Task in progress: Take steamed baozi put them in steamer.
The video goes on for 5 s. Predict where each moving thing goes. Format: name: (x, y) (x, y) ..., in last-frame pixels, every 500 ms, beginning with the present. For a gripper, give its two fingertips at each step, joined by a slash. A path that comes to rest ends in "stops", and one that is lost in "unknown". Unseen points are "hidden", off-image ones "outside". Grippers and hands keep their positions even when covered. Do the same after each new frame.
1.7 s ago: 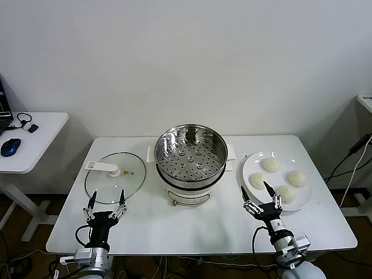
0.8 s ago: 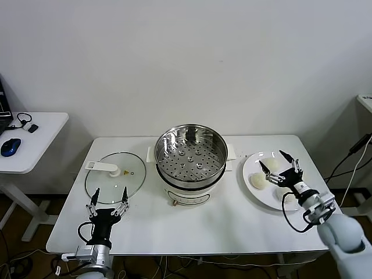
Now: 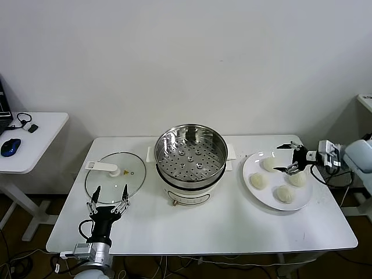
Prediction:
white baozi: (271, 164) (271, 164) (271, 164) (271, 164) (271, 164) (271, 164) (271, 163) (266, 150) (258, 131) (227, 120) (201, 126)
robot's left gripper: (100, 183)/(127, 182) (99, 183)/(125, 181) (96, 184)/(122, 182) (93, 186)/(120, 184) (93, 188)/(120, 186) (93, 190)/(119, 188) (92, 191)/(119, 188) (90, 192)/(117, 189) (88, 194)/(115, 190) (86, 191)/(113, 187) (85, 187)/(113, 184)
robot's right gripper: (278, 149)/(274, 169) (281, 146)/(285, 165) (280, 150)/(285, 167) (273, 154)/(277, 171) (271, 156)/(275, 173) (270, 157)/(273, 173) (271, 159)/(273, 172) (270, 147)/(274, 160) (252, 126)/(261, 139) (220, 117)/(234, 126) (190, 125)/(206, 129)

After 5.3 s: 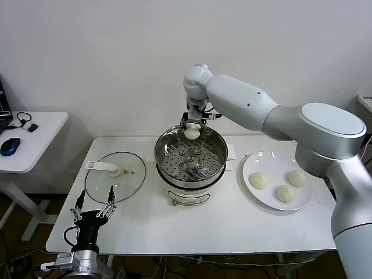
white baozi: (192, 132) (189, 140) stops
robot's right gripper: (185, 131)/(201, 134) (183, 139)/(198, 141) (182, 141)/(197, 144) (181, 140)/(200, 143) (190, 129)/(211, 134) (237, 119)/(253, 133) (263, 141)/(272, 159) (264, 162)/(271, 180) (261, 169)/(268, 187) (255, 172)/(262, 189) (255, 175)/(261, 189)

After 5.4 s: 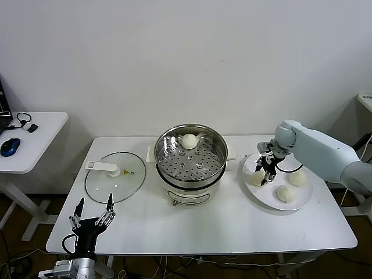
white baozi: (259, 178) (255, 158) (235, 132) (201, 127) (177, 141) (170, 152) (170, 155) stops
robot's right gripper: (256, 174)/(261, 187) (251, 155)/(259, 167) (235, 127)/(244, 139) (200, 122)/(207, 135) (175, 136)/(182, 149) (168, 147)/(174, 159) (167, 150)/(173, 162) (167, 151)/(173, 164) (164, 149)/(173, 165) (179, 140)/(189, 157) (199, 133)/(209, 151)

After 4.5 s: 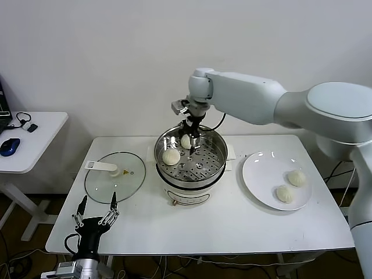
white baozi: (285, 194) (285, 194) (285, 194) (285, 194) (285, 194) (285, 194) (285, 194) (285, 194) (285, 192) (285, 188) (258, 171)
robot's left gripper: (86, 192)/(115, 189) (86, 193)/(114, 189) (87, 194)/(115, 190) (85, 195)/(114, 191) (84, 197)/(113, 193) (84, 198)/(113, 194) (84, 199)/(112, 195) (84, 200)/(112, 195) (85, 199)/(113, 195) stops
robot's right gripper: (179, 140)/(189, 157) (199, 133)/(209, 151) (241, 139)/(253, 159) (274, 162)/(285, 182) (285, 179)/(296, 198) (288, 184)/(298, 203) (283, 184)/(293, 203) (282, 186)/(293, 205) (282, 188)/(290, 203) (282, 184)/(290, 198) (267, 159)/(279, 173)

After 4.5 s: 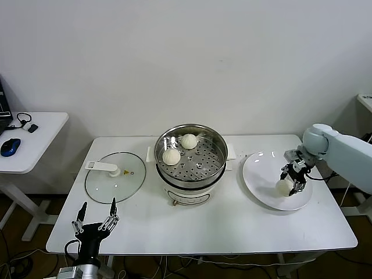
white baozi: (285, 188) (258, 171) (232, 154) (209, 143) (200, 155) (191, 168) (189, 171) stops
robot's right gripper: (282, 184)/(290, 198) (267, 159)/(279, 173) (234, 135)/(250, 146) (201, 139)/(219, 144) (187, 155)/(206, 157) (182, 168)/(201, 168) (181, 174)/(199, 174) (179, 172)/(202, 172) (189, 147)/(212, 151) (237, 116)/(255, 130) (282, 128)/(293, 147)

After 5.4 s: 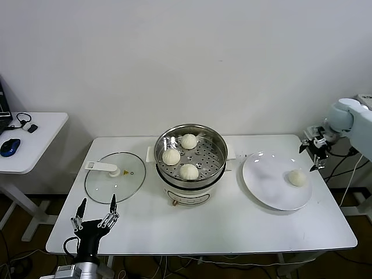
white baozi: (297, 178) (297, 178) (297, 178) (297, 178) (297, 178) (296, 174) (280, 149) (258, 131) (229, 129) (208, 139) (207, 150)
robot's right gripper: (299, 150)/(308, 169) (302, 164)/(312, 182) (298, 168)/(308, 186) (295, 169)/(304, 186) (294, 172)/(302, 187) (295, 171)/(301, 184) (285, 152)/(291, 164) (264, 127)/(269, 140) (232, 121)/(237, 135) (209, 132)/(214, 145) (204, 144)/(209, 157)

